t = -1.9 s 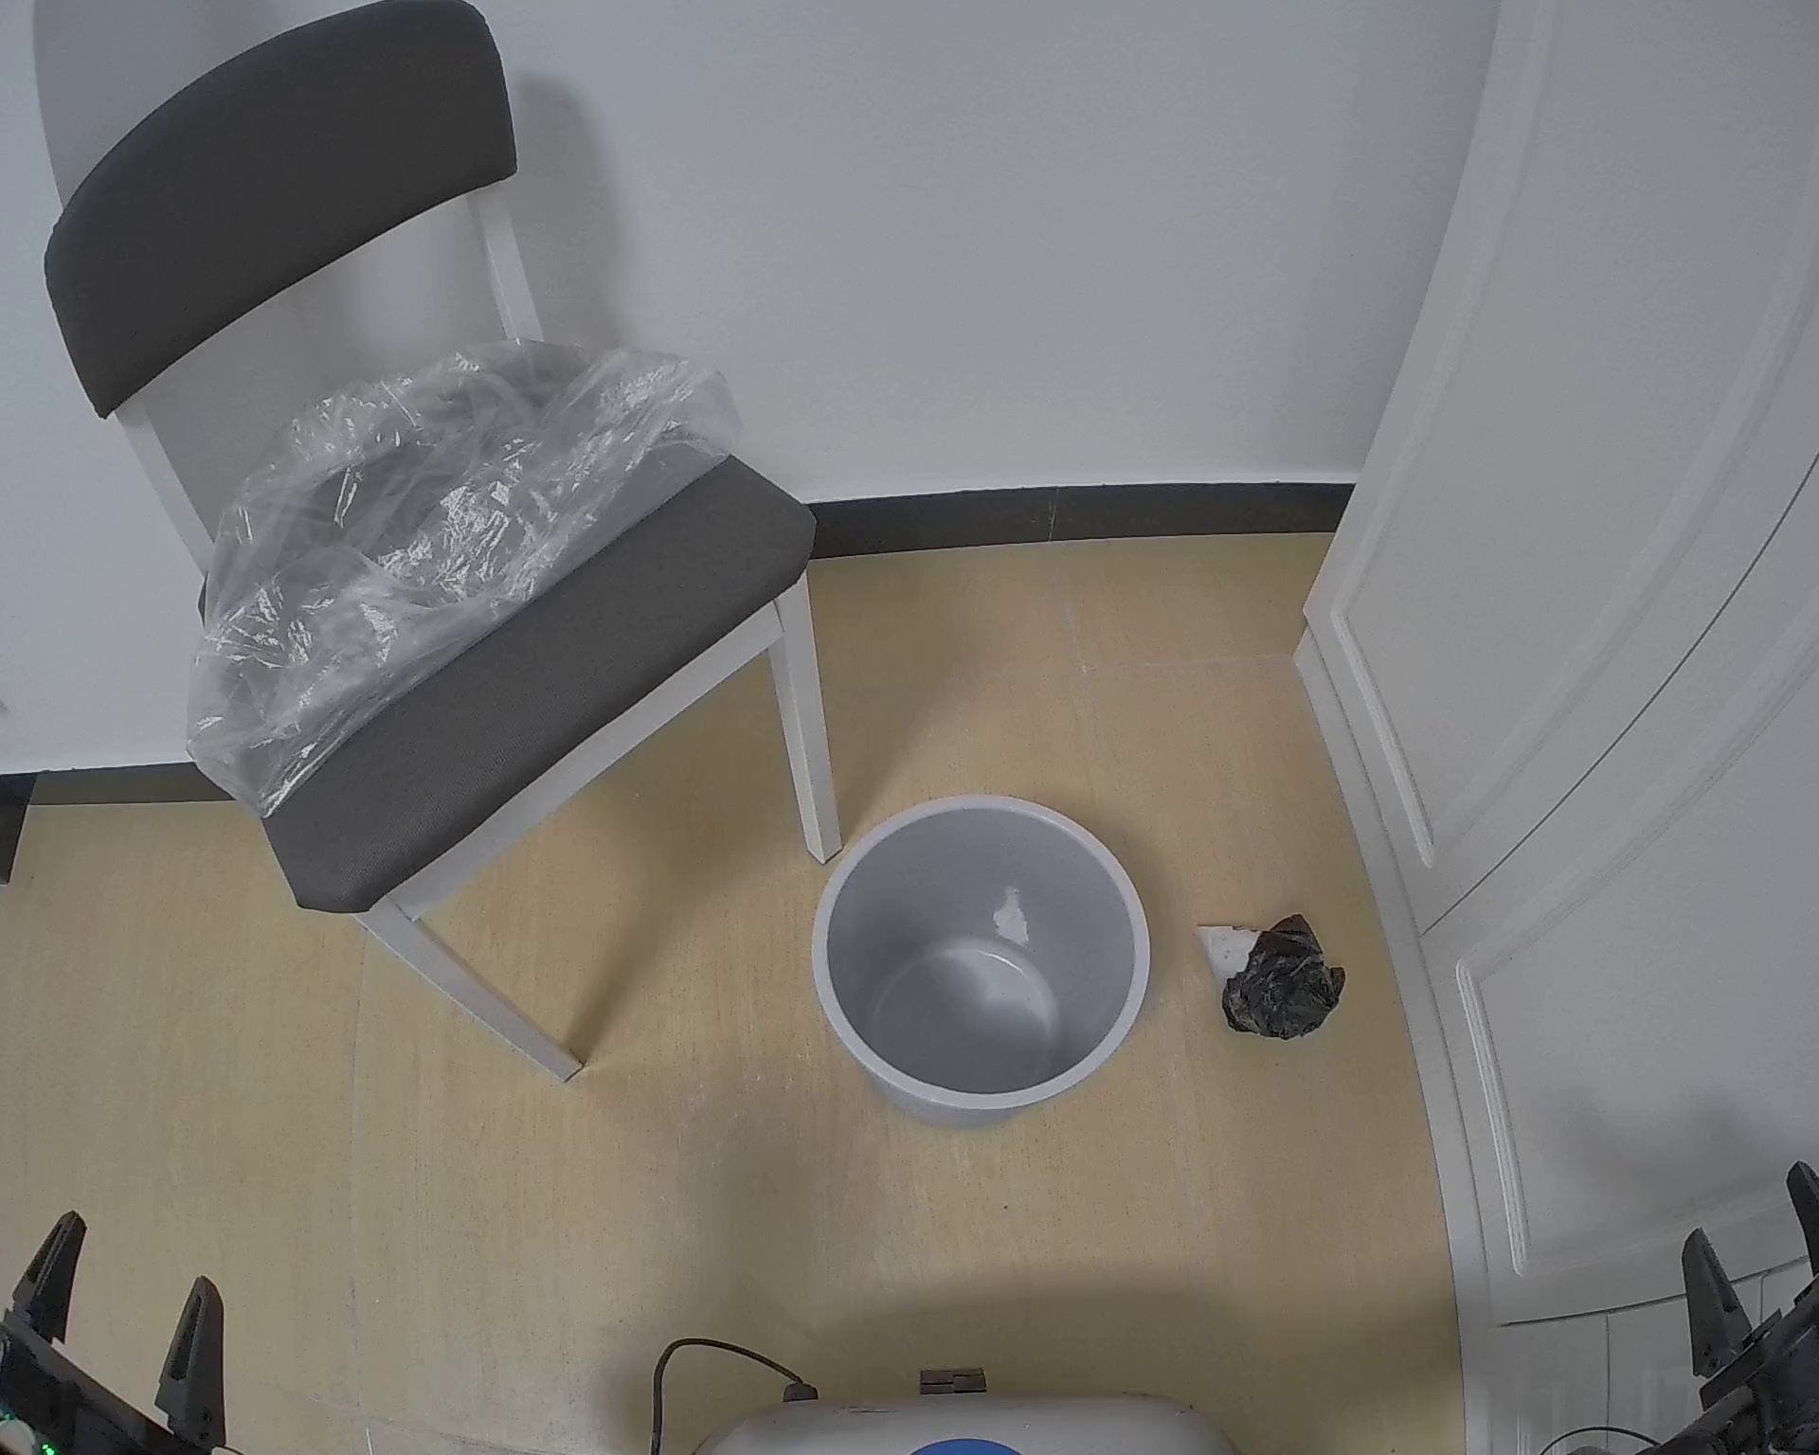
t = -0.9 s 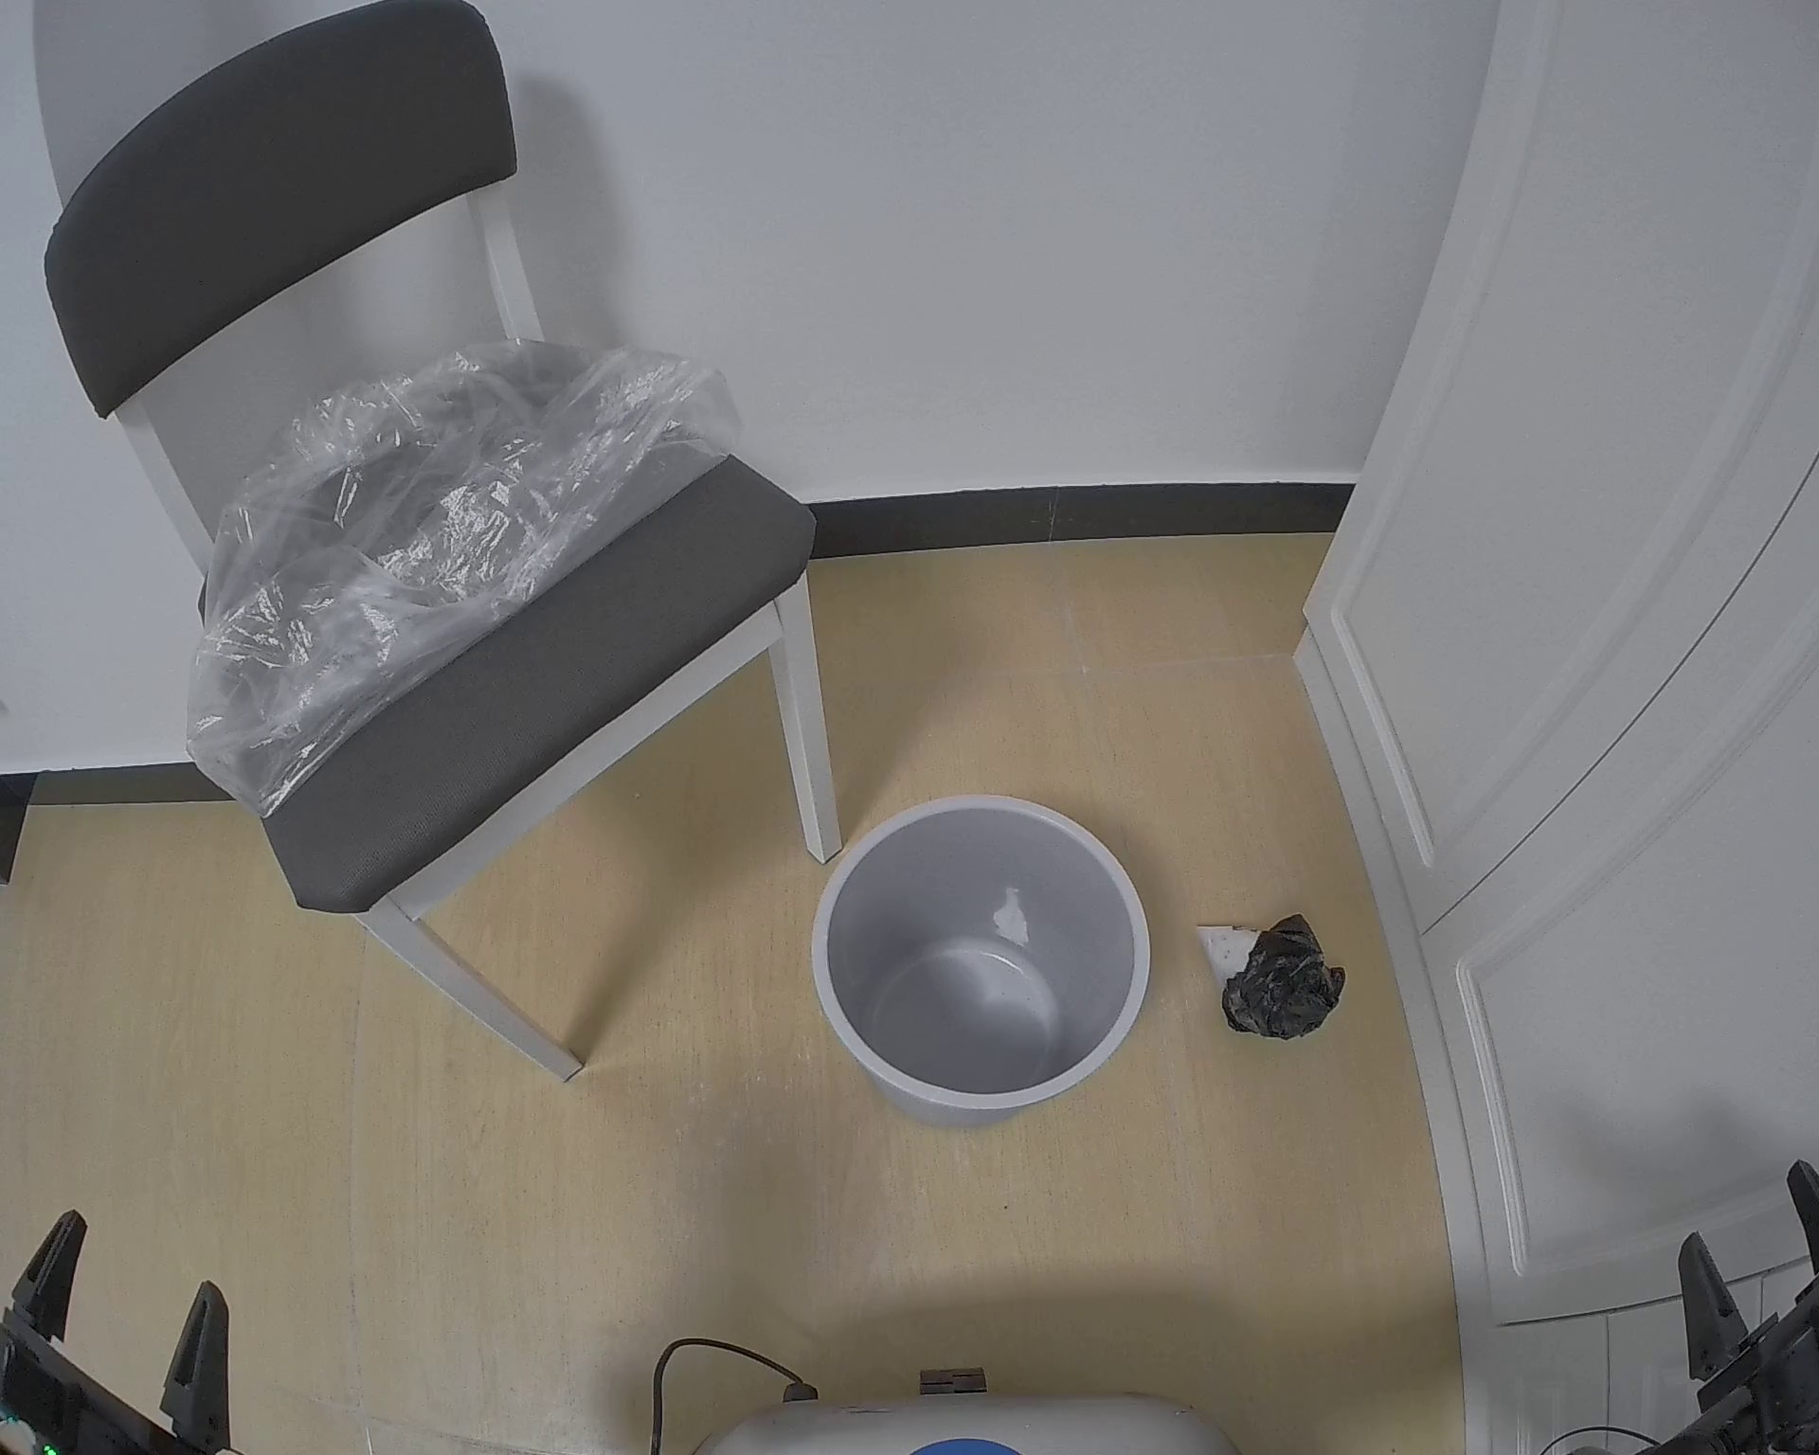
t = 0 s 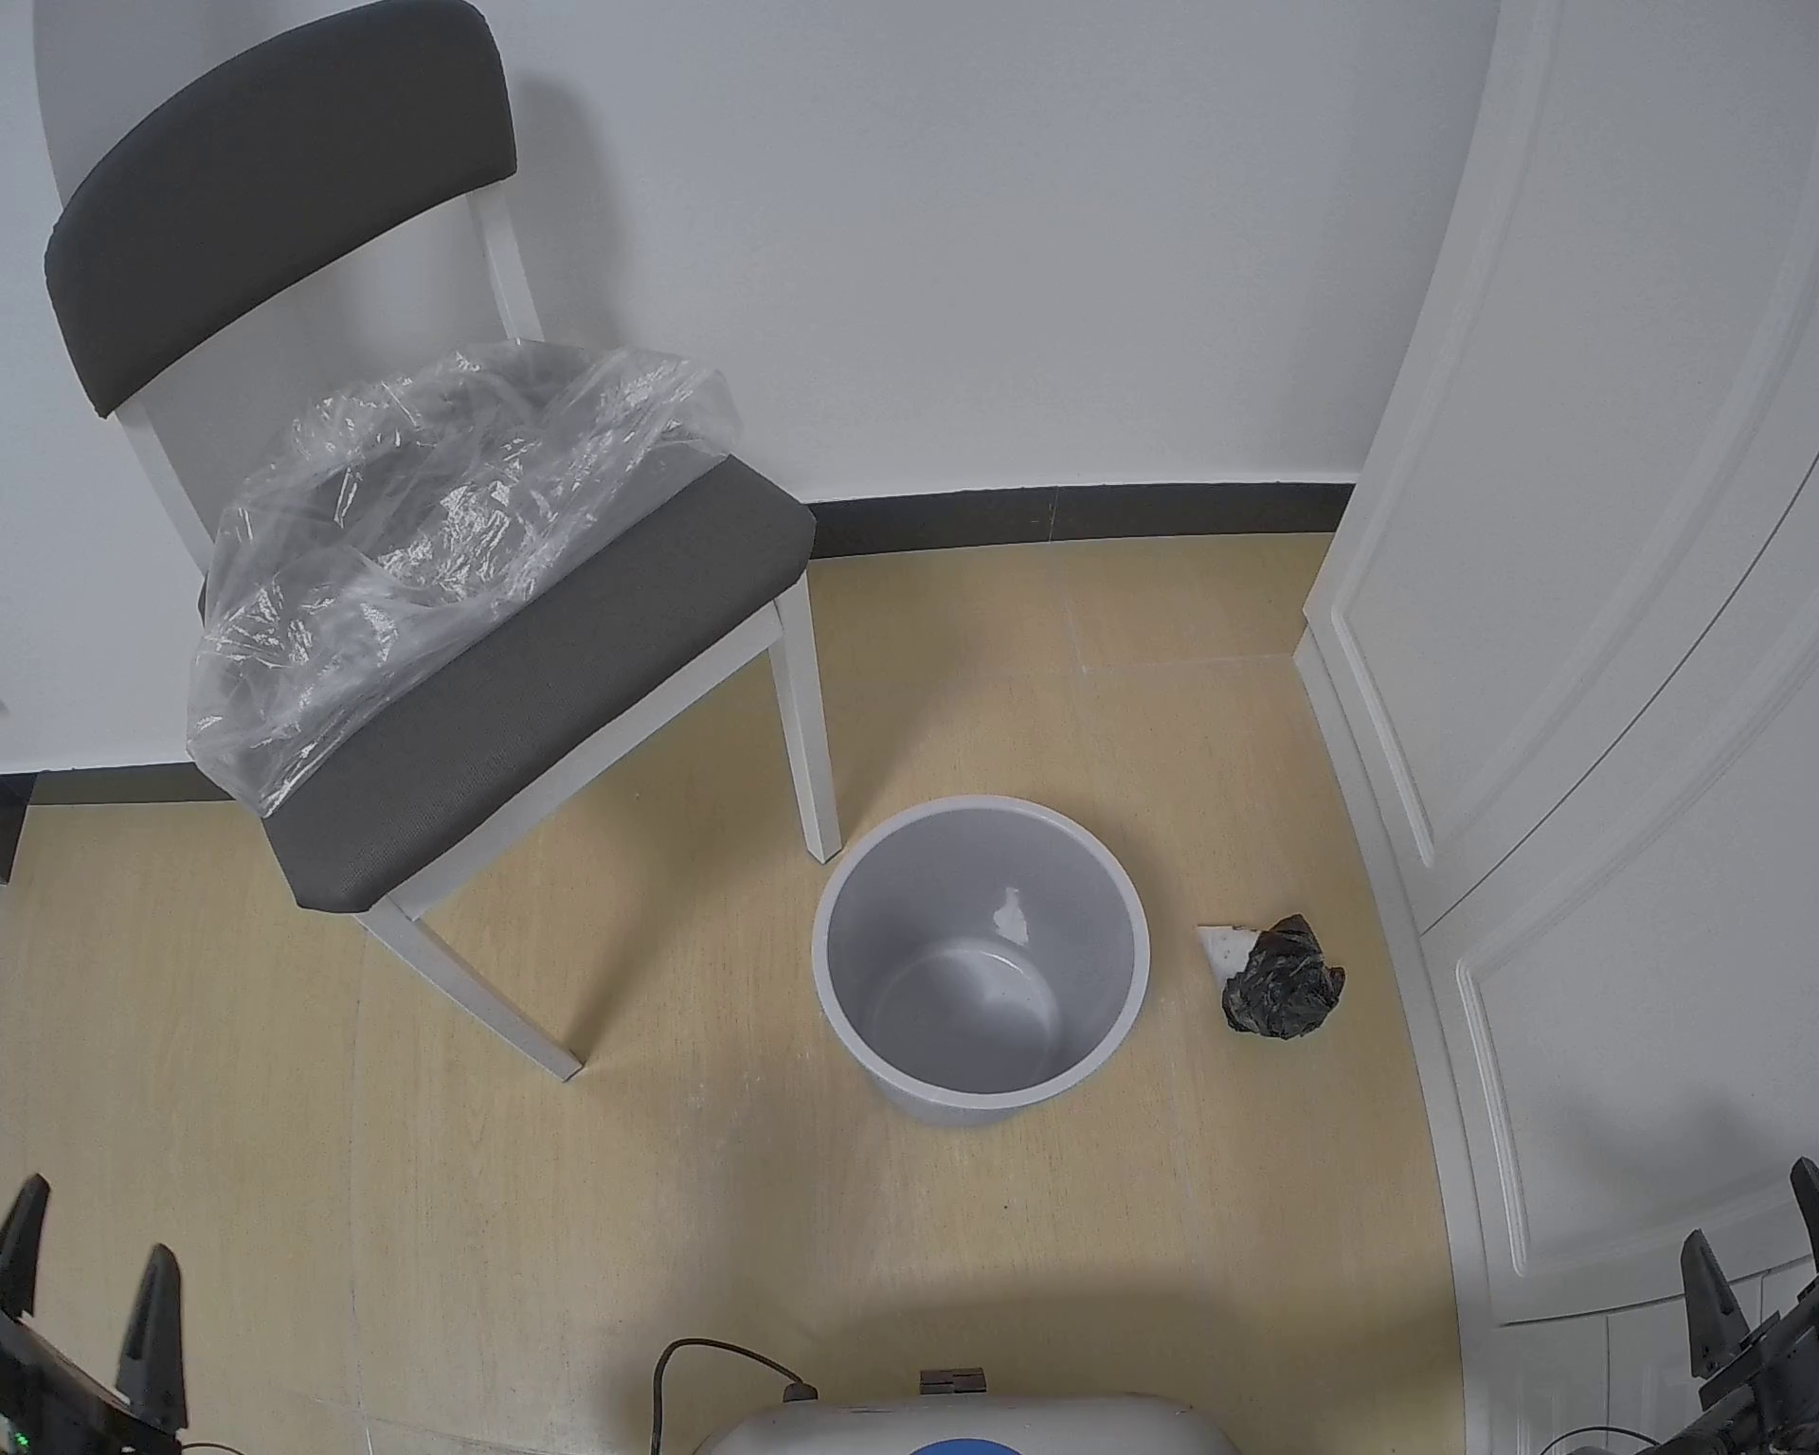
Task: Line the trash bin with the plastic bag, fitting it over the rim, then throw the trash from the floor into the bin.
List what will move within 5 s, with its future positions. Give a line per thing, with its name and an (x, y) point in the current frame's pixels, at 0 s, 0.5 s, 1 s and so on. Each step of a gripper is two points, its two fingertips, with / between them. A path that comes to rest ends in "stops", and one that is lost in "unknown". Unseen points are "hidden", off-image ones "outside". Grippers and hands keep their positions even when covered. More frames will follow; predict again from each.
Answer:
clear plastic bag: (441, 546) (441, 546) (441, 546) (441, 546) (441, 546) (441, 543) (442, 539) (443, 537) (443, 536) (447, 530) (463, 514)
robot's left gripper: (49, 1186)/(171, 1254) outside/(96, 1229) outside/(94, 1128) (54, 875)/(196, 963) (91, 781)/(220, 866) (144, 732)/(264, 806) (126, 688)/(244, 749) (130, 670)/(247, 725) (136, 674)/(242, 724) (188, 664)/(194, 666) (217, 540)/(224, 541)
robot's right gripper: (1695, 1237)/(1795, 1168) (1748, 1198)/outside outside (1723, 733)/(1789, 711) (1678, 748)/(1751, 726) (1667, 741)/(1738, 728) (1665, 740)/(1737, 727) (1668, 738)/(1739, 725) (1670, 735)/(1741, 723) (1671, 722)/(1741, 715) (1716, 656)/(1777, 664)

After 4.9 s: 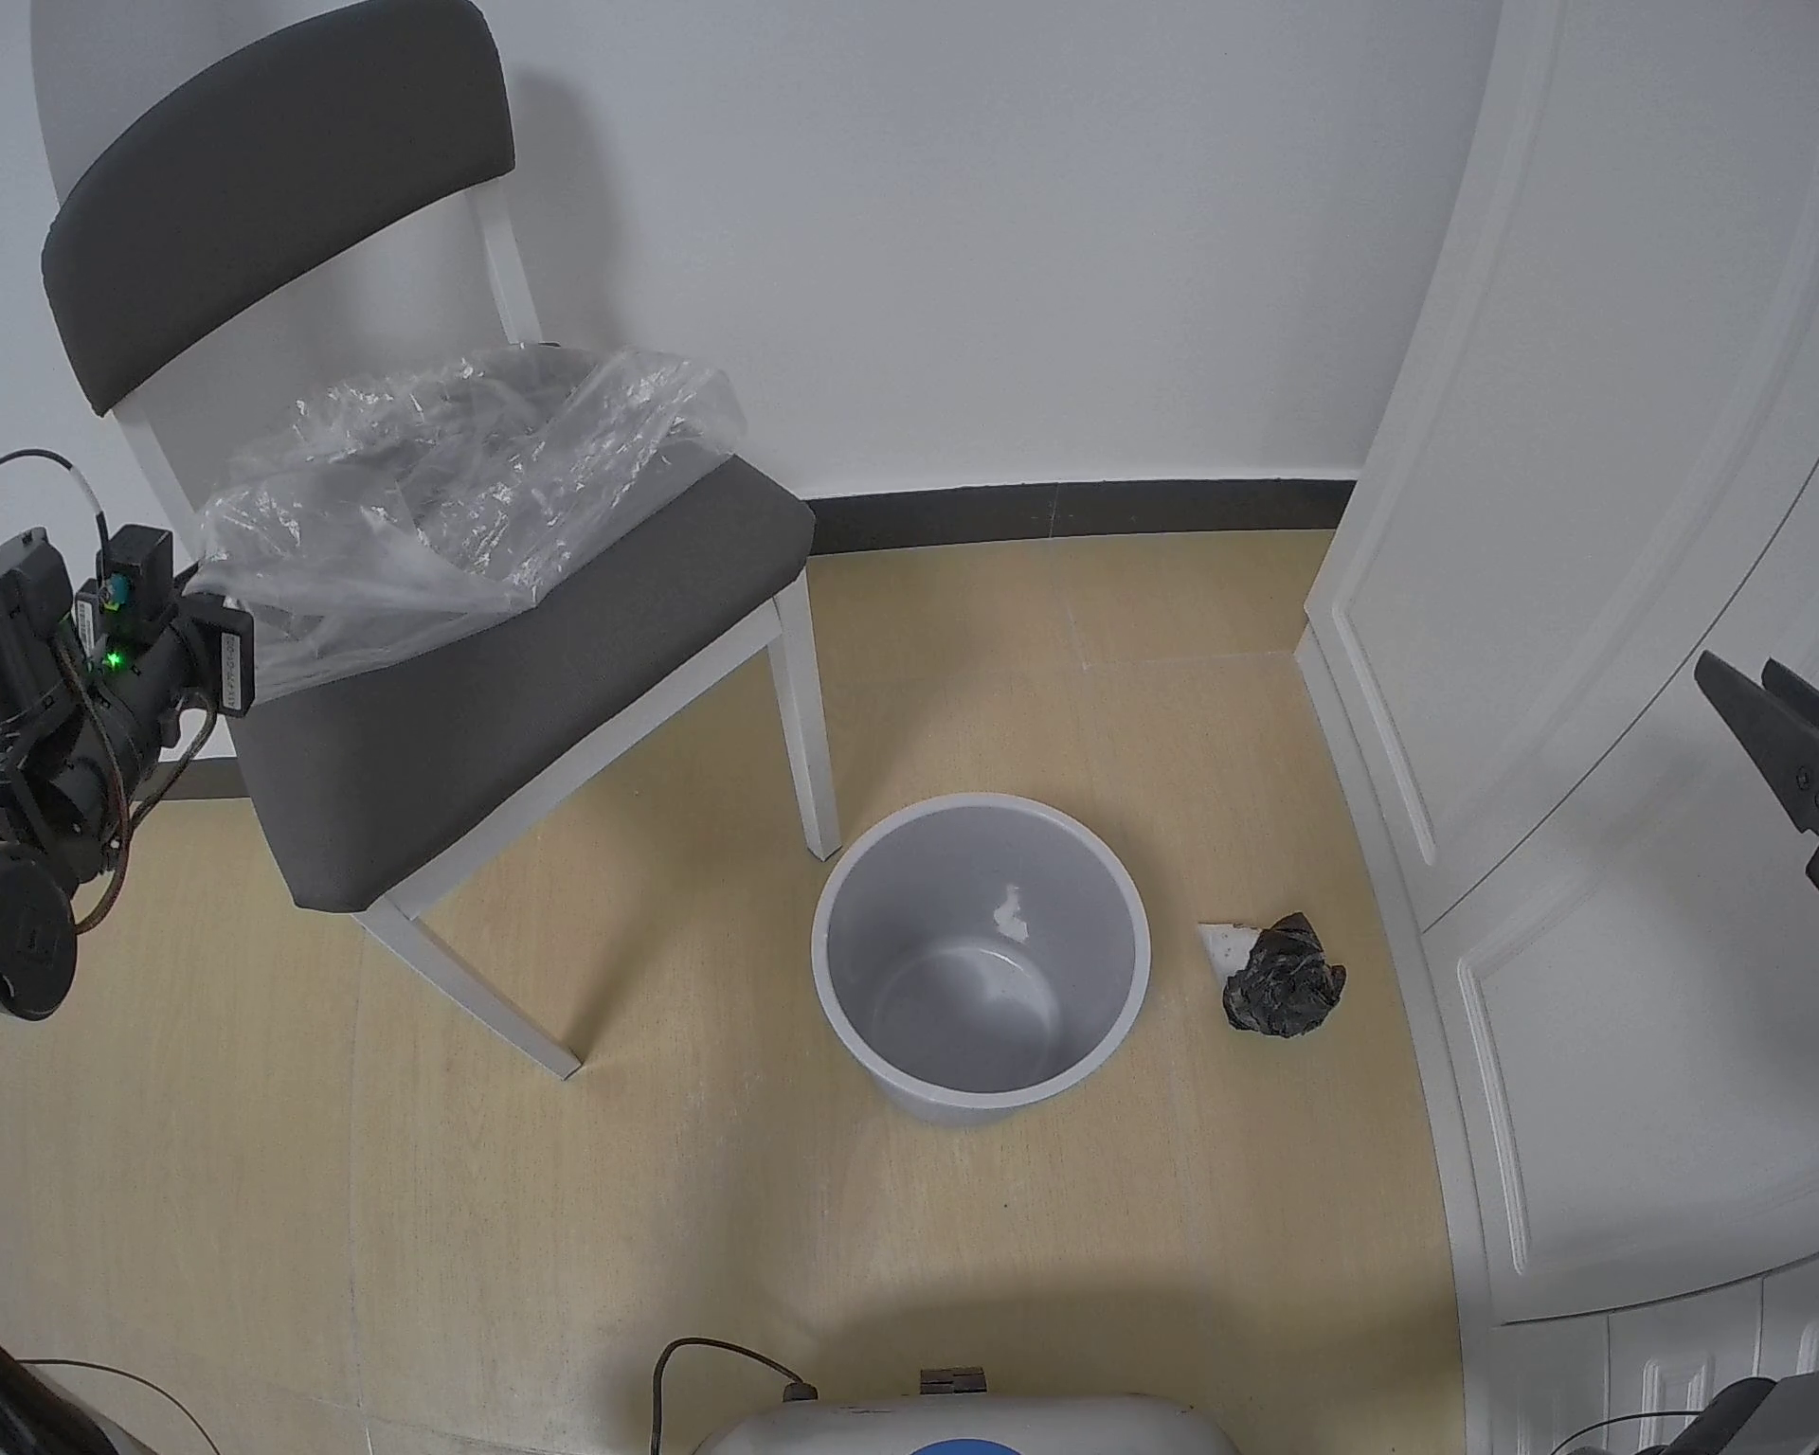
clear plastic bag: (460, 512) (473, 526) (486, 540) (523, 544) (576, 564) (625, 607) (634, 646) (603, 666) (577, 662) (568, 617) (573, 602)
robot's left gripper: (216, 566)/(224, 567) (228, 526)/(236, 526) (298, 534)/(307, 533) (351, 479)/(360, 478) (422, 465)/(432, 466) (384, 431)/(392, 431) (382, 385)/(389, 385) (425, 388)/(433, 387) (381, 335)/(388, 333) (352, 314)/(358, 311) (336, 307)/(342, 305)
robot's right gripper: (1705, 666)/(1767, 672) (1737, 647)/(1795, 656) (1729, 625)/(1783, 626) (1495, 641)/(1599, 629) (1401, 764)/(1529, 709) (1282, 887)/(1429, 816) (1245, 904)/(1395, 846) (1198, 1090)/(1339, 985) (1080, 1074)/(1230, 998) (1026, 975)/(1176, 934) (993, 966)/(1134, 939)

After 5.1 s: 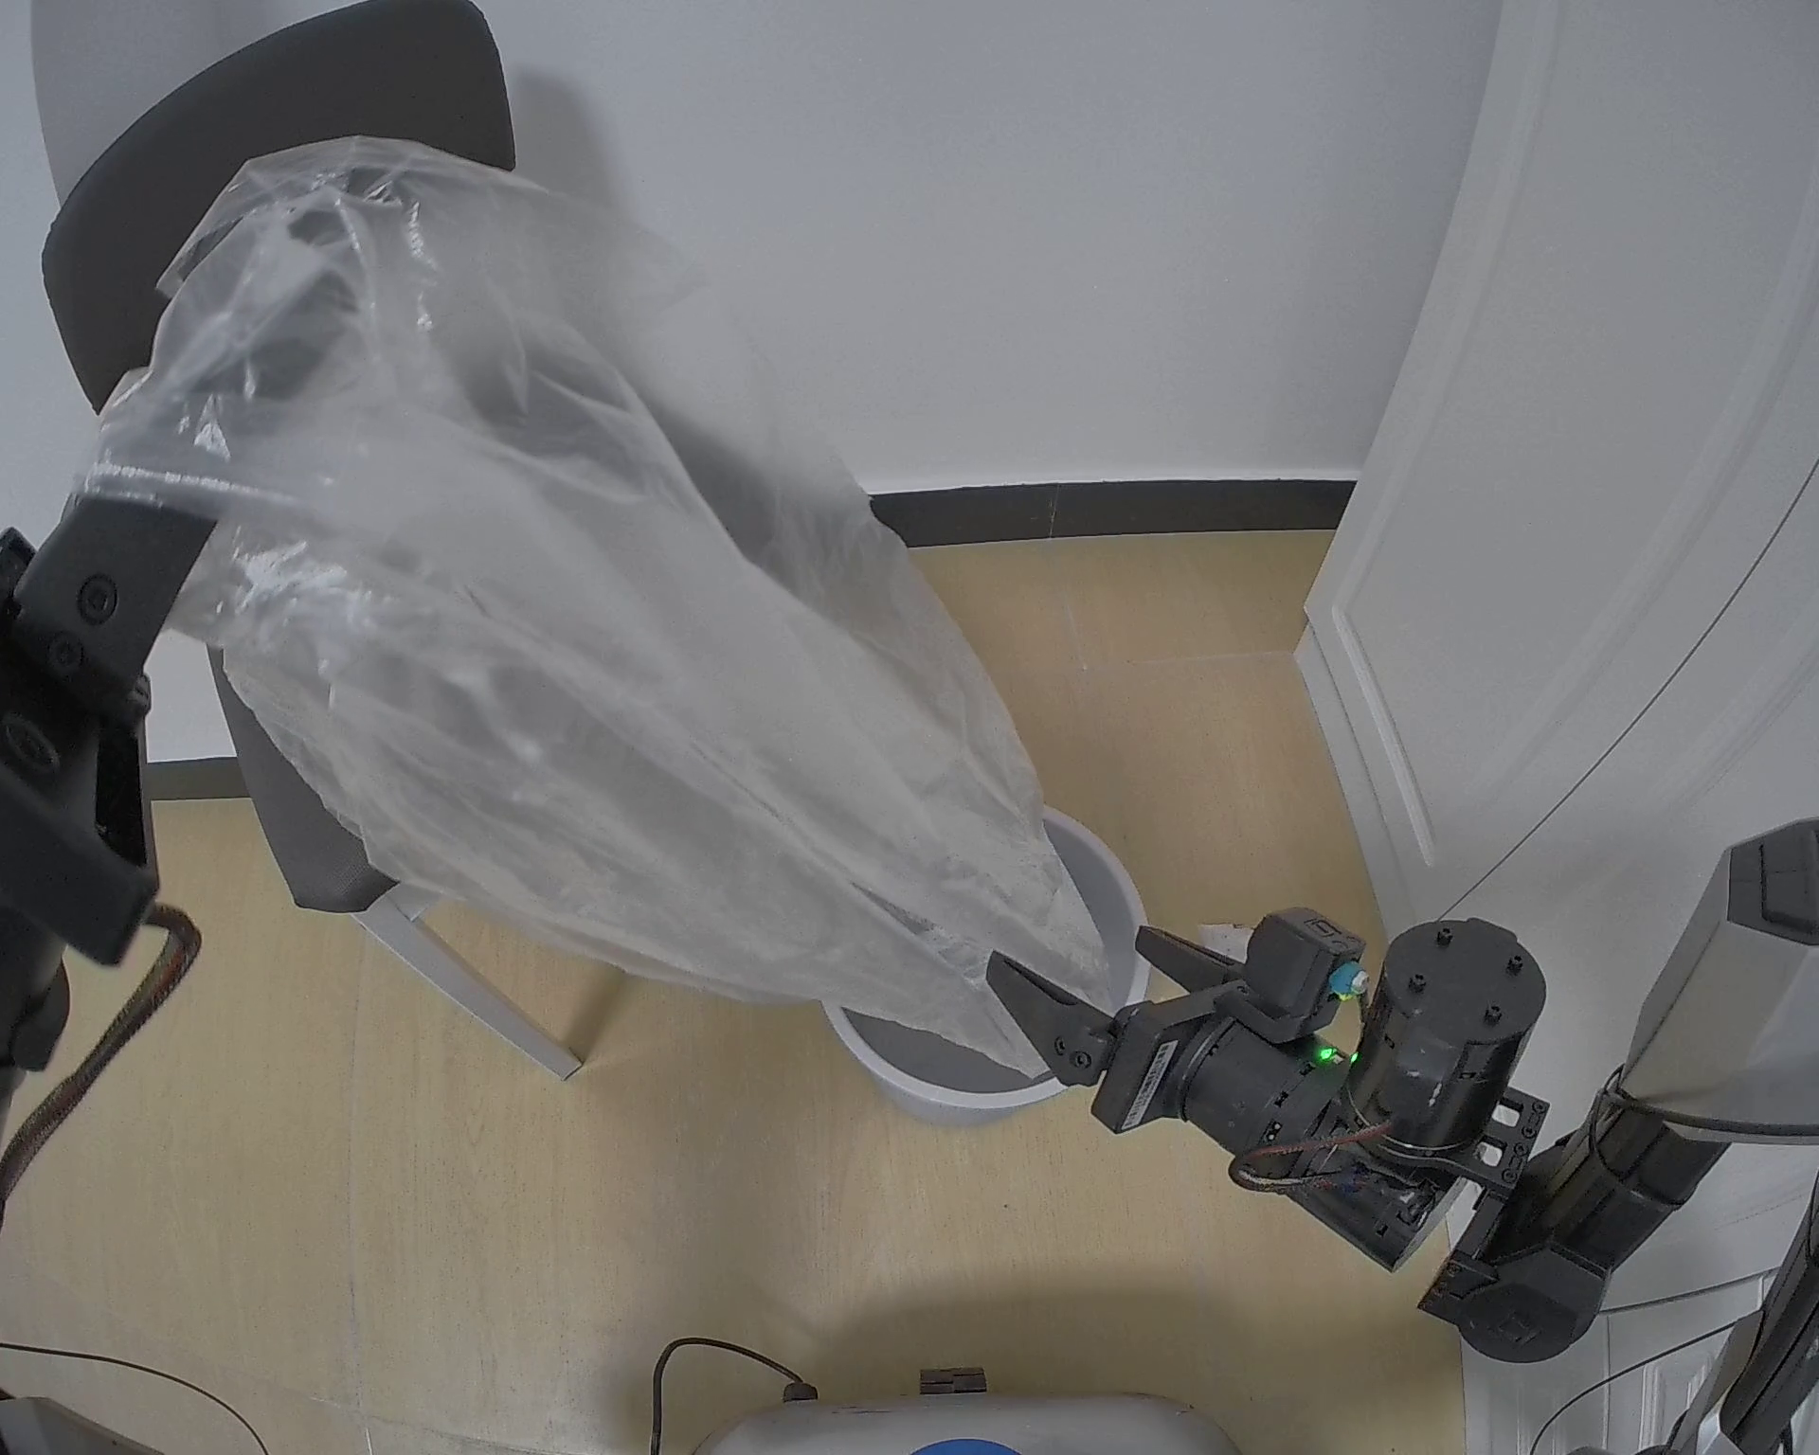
clear plastic bag: (574, 600) (571, 583) (560, 577) (544, 577) (543, 597) (563, 568) (753, 739) (915, 804) (942, 879) (952, 922) (958, 890)
robot's left gripper: (336, 307)/(341, 305) (322, 291)/(327, 288) (318, 286)/(324, 283) (302, 265)/(306, 261) (300, 259)/(304, 255) (304, 260)/(308, 255) (459, 547)/(469, 550) (567, 691)/(577, 694) (575, 833)/(584, 839) (498, 902)/(506, 909) (515, 851)/(524, 858)
robot's right gripper: (999, 965)/(1140, 939) (1007, 922)/(1146, 922) (999, 922)/(1137, 925) (978, 943)/(1112, 950) (1042, 943)/(1053, 944) (1101, 877)/(1108, 878) (1210, 798)/(1217, 800) (1277, 727)/(1284, 729) (1357, 806)/(1364, 806) (1422, 907)/(1429, 904) (1427, 885)/(1435, 882)

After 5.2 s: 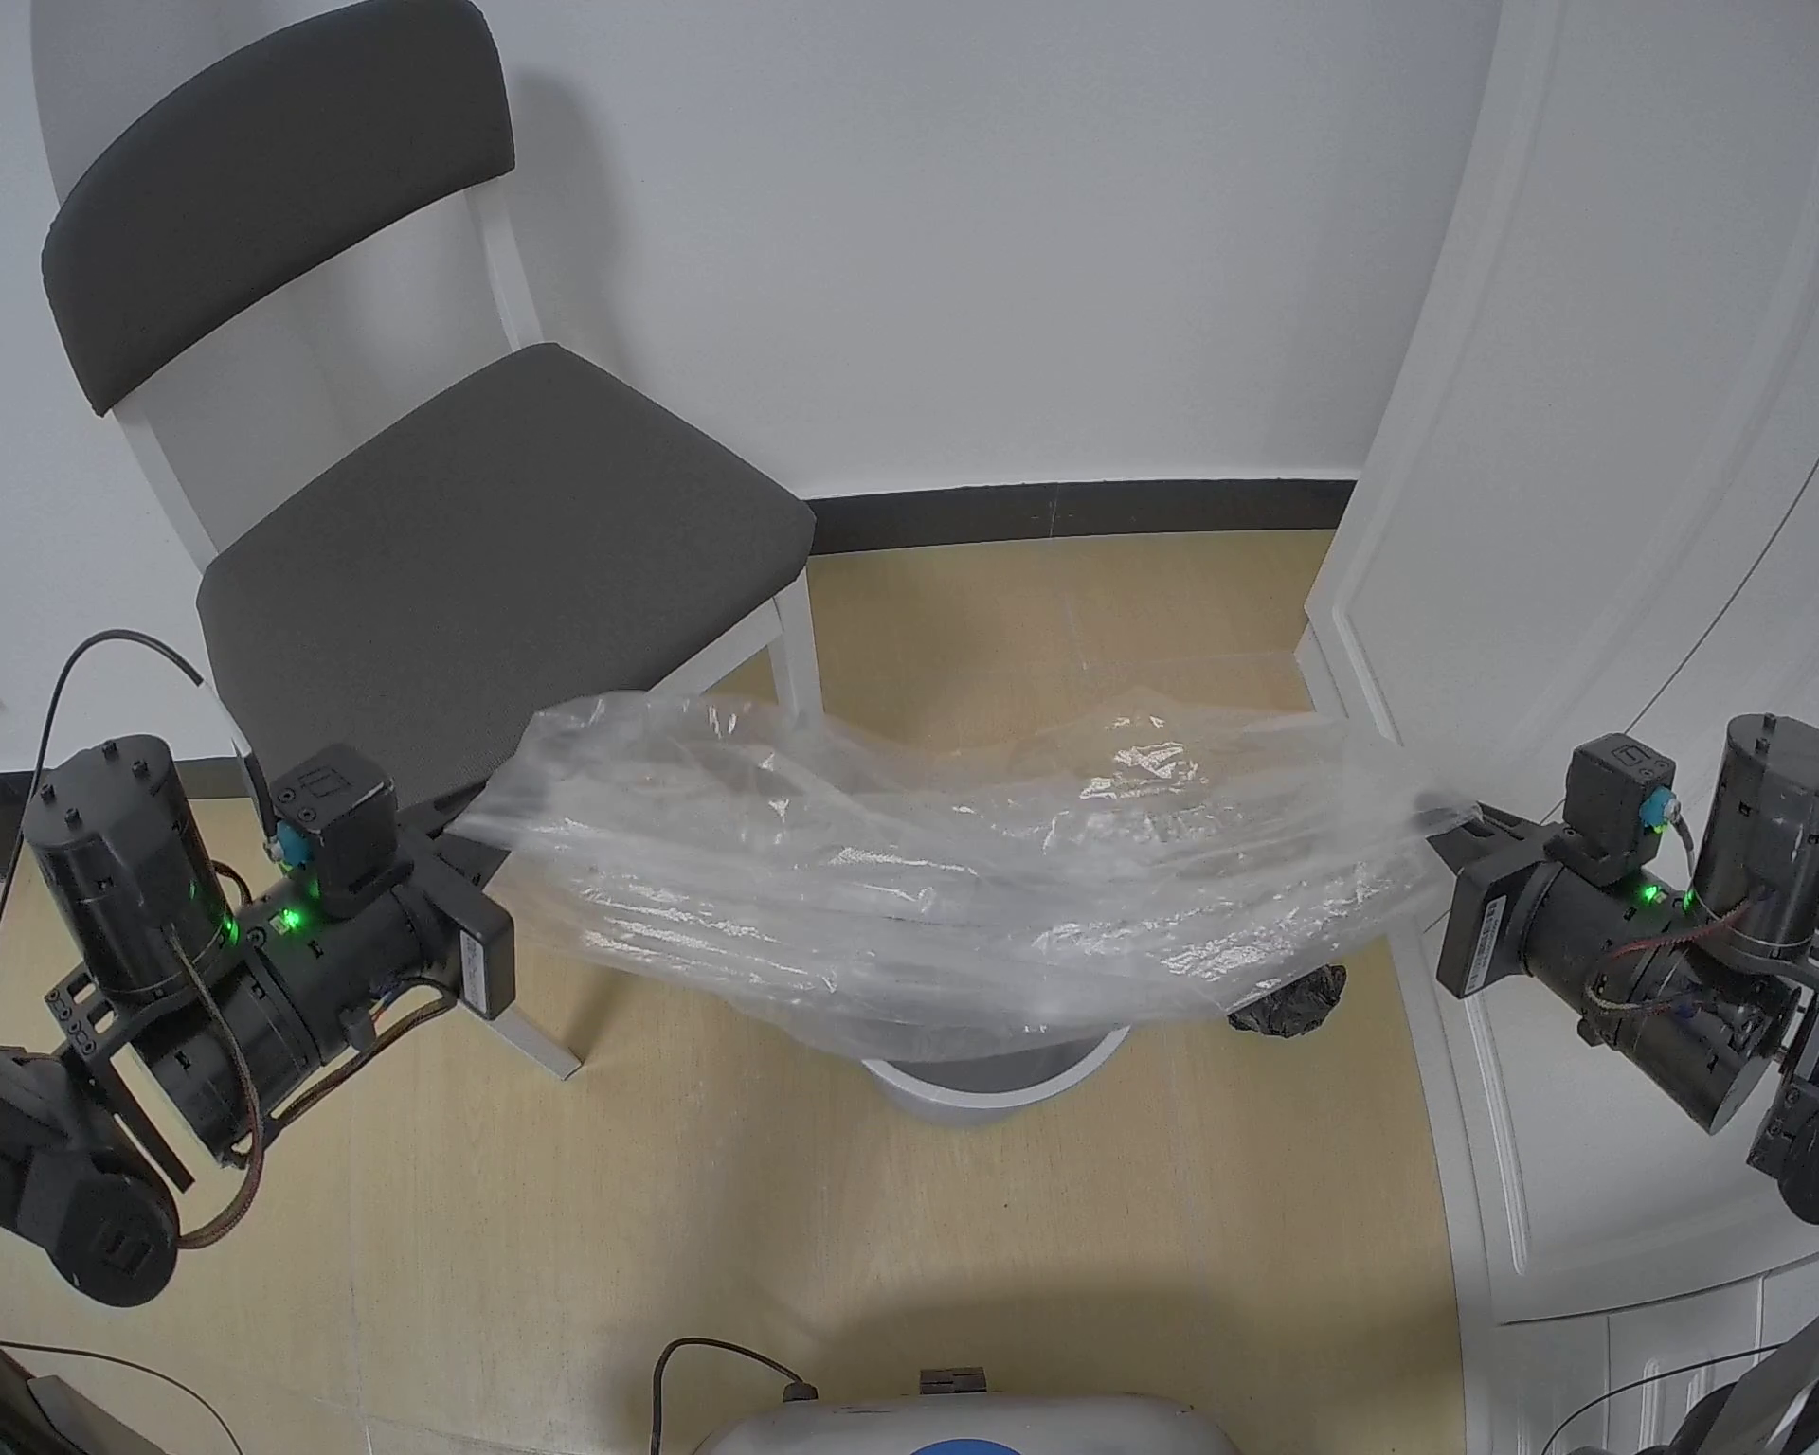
clear plastic bag: (961, 872) (981, 881) (991, 920) (975, 952) (1010, 950) (1035, 953) (1023, 972) (983, 932) (952, 938) (946, 958) (975, 969)
robot's left gripper: (535, 778)/(544, 784) (719, 810)/(729, 816) (852, 799)/(863, 803) (891, 834)/(902, 837) (912, 864)/(921, 865) (878, 889)/(886, 889) (840, 918)/(848, 918) (798, 856)/(805, 856) (799, 838)/(807, 837) (816, 846)/(824, 846) (826, 872)/(834, 872)
robot's right gripper: (1420, 808)/(1427, 805) (1295, 807)/(1303, 804) (1141, 812)/(1149, 811) (1117, 874)/(1126, 874) (1187, 807)/(1194, 809) (1163, 828)/(1170, 831) (1135, 868)/(1140, 871) (1095, 810)/(1100, 815) (1029, 873)/(1033, 877) (1027, 899)/(1031, 903) (1121, 860)/(1126, 865)

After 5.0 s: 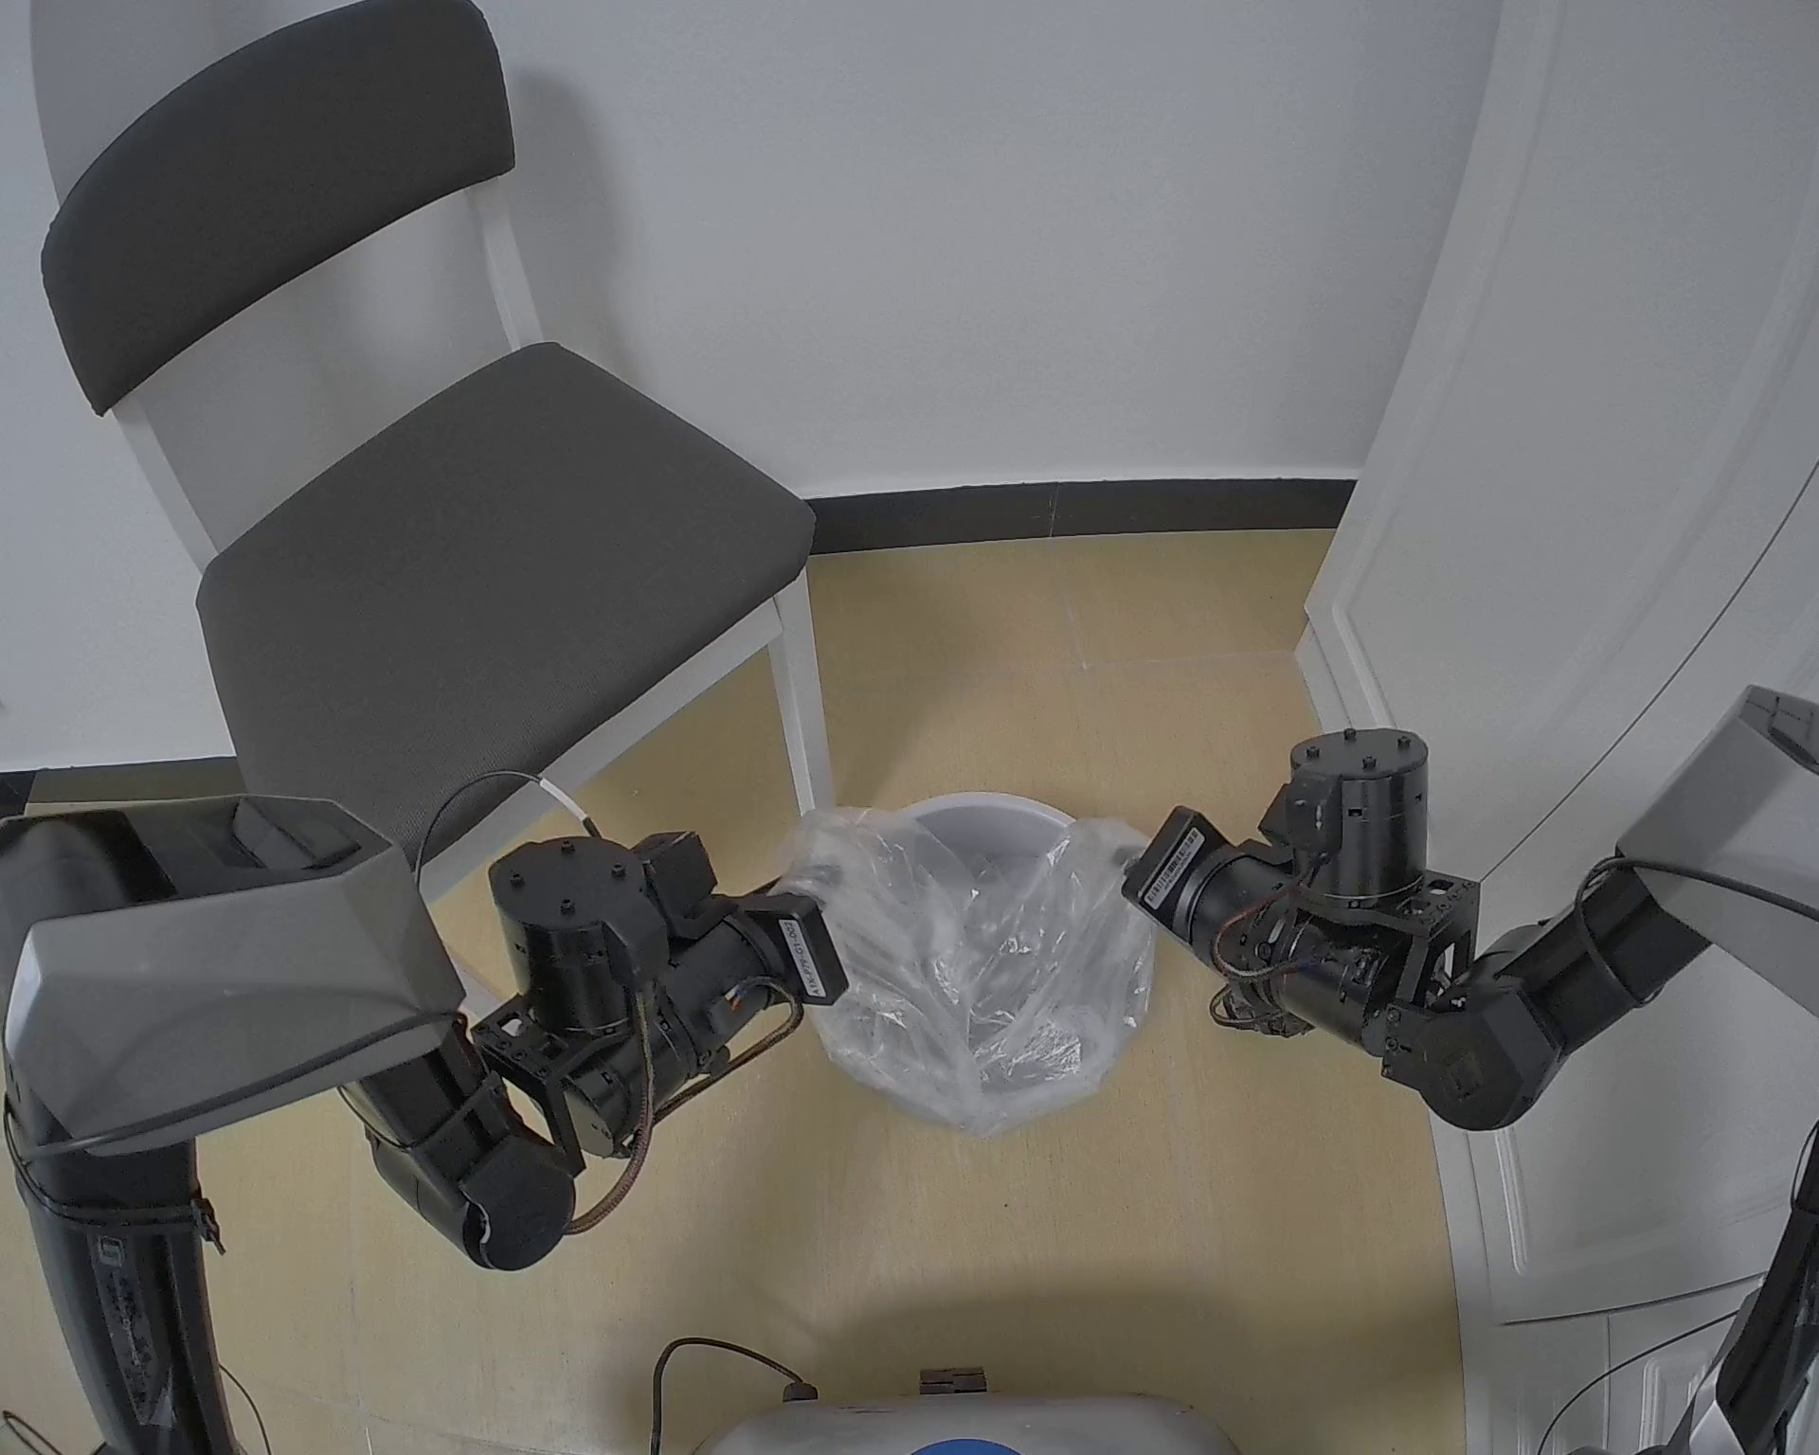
clear plastic bag: (975, 969) (1007, 975) (1039, 980) (1072, 986) (1037, 996) (1002, 1007) (988, 1032) (988, 1051) (992, 1066) (986, 1080) (972, 1037)
robot's left gripper: (826, 872)/(834, 872) (881, 939)/(888, 938) (902, 914)/(908, 914) (1009, 926)/(1016, 926) (880, 893)/(887, 892) (771, 924)/(778, 924) (744, 983)/(750, 984) (728, 1011)/(734, 1013) (722, 1049)/(729, 1052) (747, 1072)/(754, 1075) (731, 971)/(738, 973)
robot's right gripper: (1121, 860)/(1126, 865) (1155, 886)/(1160, 889) (1182, 869)/(1187, 872) (1171, 861)/(1177, 864) (1175, 865)/(1181, 868) (1219, 995)/(1225, 996) (1235, 1043)/(1241, 1042) (1265, 1075)/(1271, 1073) (1273, 1119)/(1280, 1116) (1231, 1133)/(1237, 1131) (1224, 1019)/(1230, 1019)

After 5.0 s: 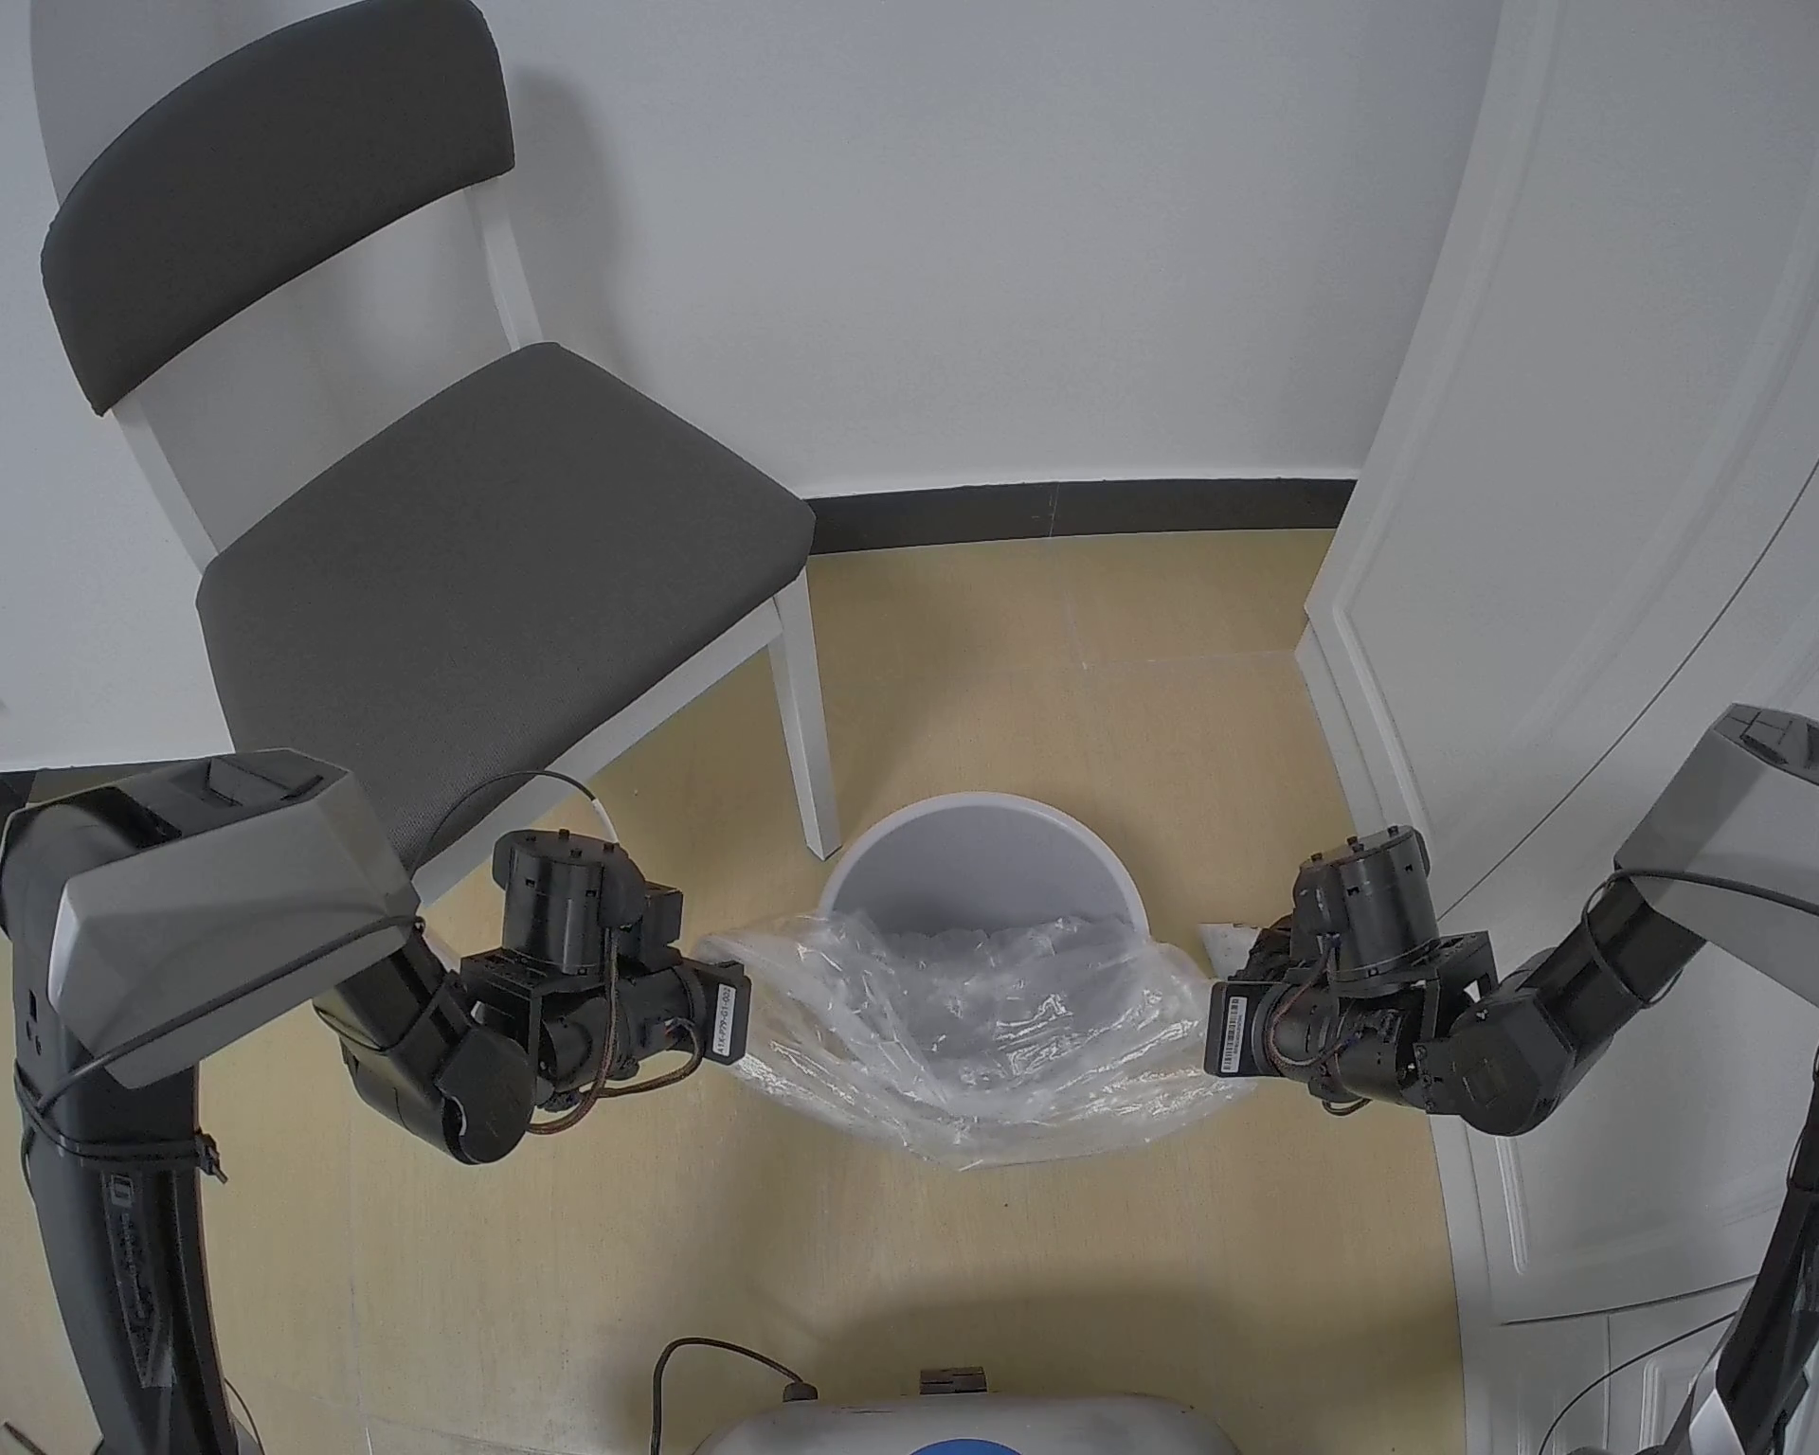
clear plastic bag: (972, 1037) (975, 1034) (975, 1069) (978, 1077) (975, 1049) (973, 991) (978, 981) (985, 1004) (988, 1016) (984, 1012) (999, 1009)
robot's left gripper: (731, 971)/(738, 973) (725, 978)/(732, 980) (719, 1062)/(726, 1065) (704, 1067)/(711, 1070) (735, 988)/(741, 990) (727, 928)/(734, 930) (742, 870)/(749, 870) (744, 871)/(751, 871) (770, 949)/(777, 951) (771, 893)/(778, 894) (785, 877)/(792, 878)
robot's right gripper: (1224, 1019)/(1230, 1019) (1250, 1033)/(1256, 1033) (1267, 1091)/(1273, 1089) (1267, 1127)/(1273, 1124) (1236, 1073)/(1242, 1072) (1233, 958)/(1239, 960) (1251, 886)/(1257, 888) (1260, 918)/(1266, 920) (1257, 1054)/(1264, 1053) (1230, 1047)/(1237, 1046) (1248, 997)/(1254, 997)

